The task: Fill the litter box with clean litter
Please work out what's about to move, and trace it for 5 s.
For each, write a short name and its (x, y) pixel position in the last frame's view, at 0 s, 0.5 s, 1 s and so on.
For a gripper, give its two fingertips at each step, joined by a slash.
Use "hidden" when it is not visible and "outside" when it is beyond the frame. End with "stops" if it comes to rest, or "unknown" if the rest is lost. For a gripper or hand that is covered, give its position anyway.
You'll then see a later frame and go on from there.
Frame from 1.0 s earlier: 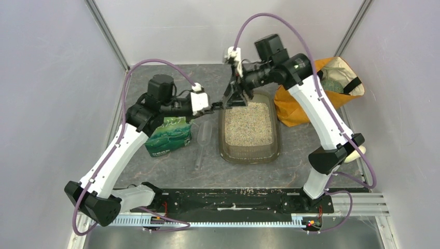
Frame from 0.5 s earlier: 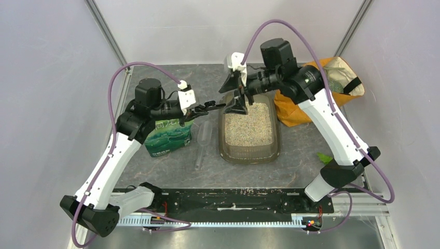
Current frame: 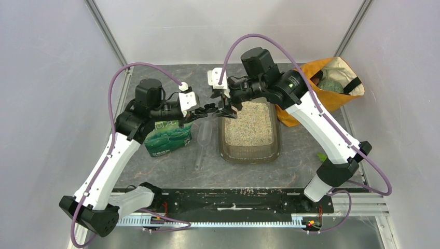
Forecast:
black bag clip: (208, 109) (208, 109) (207, 109) (201, 108) (196, 107) (188, 112) (185, 117) (187, 116) (191, 111) (190, 112) (184, 116)
robot's left gripper: (208, 113)/(208, 113) (209, 114)/(209, 114) (201, 103)/(206, 118) (161, 96)/(169, 110) (158, 122)/(162, 137) (160, 127)/(161, 130) stops
robot's right gripper: (213, 114)/(211, 97) (211, 112)/(210, 101) (211, 106)/(211, 106) (215, 94)/(215, 94) (202, 96)/(202, 96) (189, 107)/(189, 107) (185, 116)/(185, 116) (186, 116)/(186, 116) (193, 108)/(193, 108) stops

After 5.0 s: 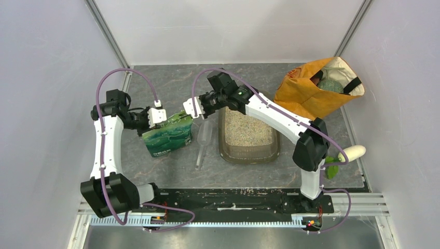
green litter bag: (168, 134) (168, 135) (168, 135) (168, 136) (168, 136) (168, 136) (168, 132) (172, 99) (178, 97) stops
black bag clip: (184, 116) (182, 117) (181, 117) (180, 117) (180, 118) (180, 118) (180, 110) (178, 80) (186, 79) stops
robot's left gripper: (161, 127)/(161, 127) (161, 127)/(161, 127) (161, 127)/(161, 127) (161, 126)/(161, 126) (161, 126)/(161, 126) (161, 126)/(161, 126) (160, 119)/(160, 119) (161, 90)/(161, 90) (165, 87)/(173, 94) (160, 81)/(172, 90) (146, 61)/(162, 71)
robot's right gripper: (191, 111)/(191, 111) (187, 114)/(187, 114) (183, 115)/(183, 115) (182, 116)/(182, 116) (183, 116)/(183, 116) (185, 121)/(183, 114) (186, 125)/(182, 106) (201, 93)/(204, 73) (215, 97)/(220, 79) (219, 96)/(226, 78) (236, 78)/(250, 67)

